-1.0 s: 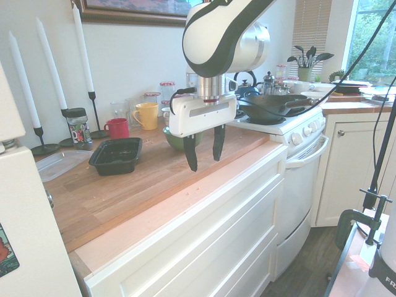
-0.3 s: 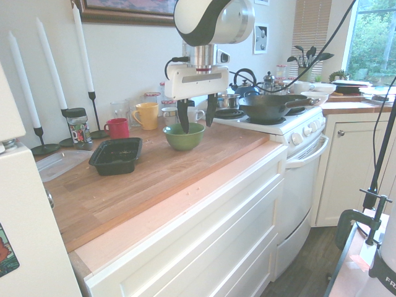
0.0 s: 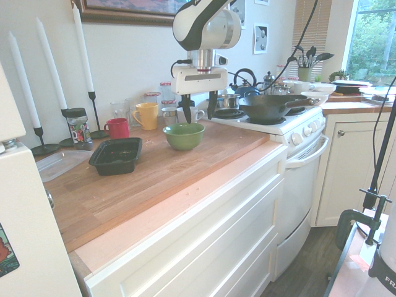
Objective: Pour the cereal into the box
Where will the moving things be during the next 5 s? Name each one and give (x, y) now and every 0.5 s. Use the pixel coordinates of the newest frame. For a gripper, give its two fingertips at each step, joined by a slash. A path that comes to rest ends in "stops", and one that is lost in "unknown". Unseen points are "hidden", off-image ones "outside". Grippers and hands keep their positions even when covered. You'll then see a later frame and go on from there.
green bowl: (184, 136) (184, 136) (184, 136) (185, 136) (186, 136) (185, 134) (180, 126) (154, 110) (133, 109) (127, 109) (124, 107)
cereal flakes: hidden hidden hidden hidden hidden hidden (181, 127) (156, 115) (133, 118) (126, 120) (121, 142)
gripper: (209, 118)/(189, 121) (216, 126)/(198, 127) (213, 135)/(195, 136) (208, 139)/(193, 140) (203, 140)/(195, 141) (200, 139)/(196, 140) (196, 125)/(194, 125) (177, 106)/(175, 106) (147, 96)/(145, 98) (138, 90)/(137, 92) (131, 82)/(130, 85)

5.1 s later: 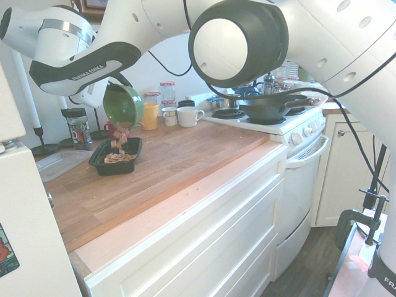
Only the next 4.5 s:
green bowl: (123, 107) (124, 110) (126, 108) (130, 109) (138, 118) (155, 120) (172, 124) (179, 129) (184, 129) (184, 129)
cereal flakes: (120, 147) (118, 158) stops
gripper: (129, 83)/(128, 85) (128, 83)/(127, 86) (126, 84)/(125, 87) (138, 86)/(137, 88) (157, 106)/(154, 107) (173, 110)/(171, 109) (188, 126)/(186, 126) (192, 131)/(190, 130) (197, 132)/(195, 131) (198, 129)/(194, 127)

